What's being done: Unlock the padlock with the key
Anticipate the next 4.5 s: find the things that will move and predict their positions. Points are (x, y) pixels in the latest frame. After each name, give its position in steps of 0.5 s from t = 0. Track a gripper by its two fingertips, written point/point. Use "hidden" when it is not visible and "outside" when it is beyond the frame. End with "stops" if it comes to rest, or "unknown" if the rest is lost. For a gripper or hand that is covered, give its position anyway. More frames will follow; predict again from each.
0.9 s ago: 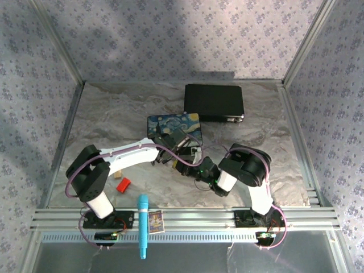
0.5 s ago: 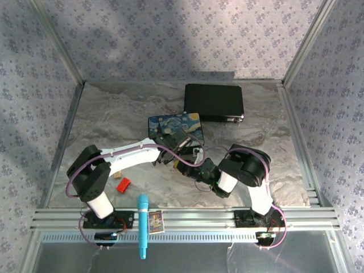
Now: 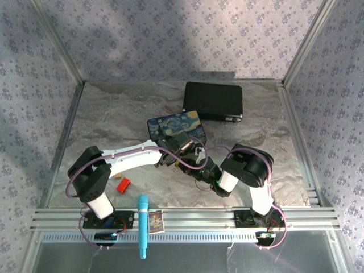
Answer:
Starry Night painted box: (177, 130) (175, 129) (172, 128) (168, 128) (162, 131) (158, 135) stops
brass padlock: (179, 160) (183, 158) (188, 158) (193, 157) (201, 160) (210, 164) (213, 165) stops
small metal key: hidden hidden hidden (191, 163) (198, 167) (208, 172) (212, 174) stops
robot's left gripper: (165, 149)/(168, 153) (167, 149)/(170, 153) (170, 150)/(172, 154) (168, 148)/(172, 153) (155, 147)/(169, 160) (137, 147)/(154, 157) (134, 145)/(153, 153) (100, 134)/(123, 128) (86, 145)/(106, 138) (100, 134)/(119, 131)
robot's right gripper: (179, 160)/(179, 160) (182, 156)/(182, 157) (189, 145)/(190, 146) (192, 154)/(193, 154) (202, 160)/(202, 161) (211, 164)/(213, 165) (213, 166)/(222, 168) (225, 132)/(245, 134) (253, 136)/(272, 141) (244, 133)/(264, 135)

